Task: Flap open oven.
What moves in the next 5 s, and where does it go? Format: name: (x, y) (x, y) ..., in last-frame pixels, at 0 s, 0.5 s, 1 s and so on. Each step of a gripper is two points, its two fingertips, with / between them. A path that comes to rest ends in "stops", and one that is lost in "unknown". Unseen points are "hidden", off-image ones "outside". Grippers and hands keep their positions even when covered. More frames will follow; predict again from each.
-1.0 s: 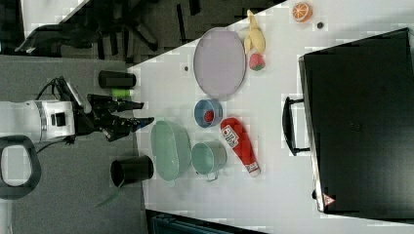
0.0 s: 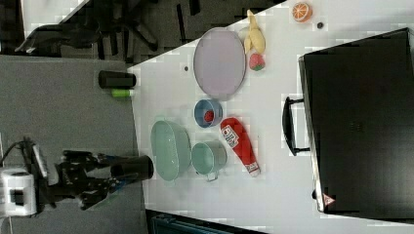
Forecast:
oven door with black handle: (301, 127) (301, 127) (301, 127) (301, 127) (301, 127) (301, 127) (301, 127) (300, 127) (296, 126) (292, 125) (291, 124)
black robot gripper: (135, 160)/(128, 181) (171, 152)/(168, 168) (208, 145)/(208, 155) (244, 138)/(248, 142) (271, 134)/(274, 138) (297, 131)/(299, 134) (305, 129)/(307, 132) (302, 128)/(302, 131) (290, 126)/(290, 130) (279, 125)/(279, 128) (264, 122)/(265, 125)

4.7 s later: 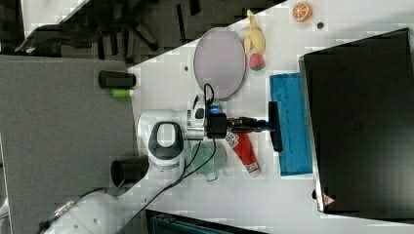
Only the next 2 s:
black robot gripper: (274, 124)/(274, 127) (256, 120)/(258, 123) (239, 115)/(242, 119) (219, 111)/(224, 116) (180, 112)/(184, 117)

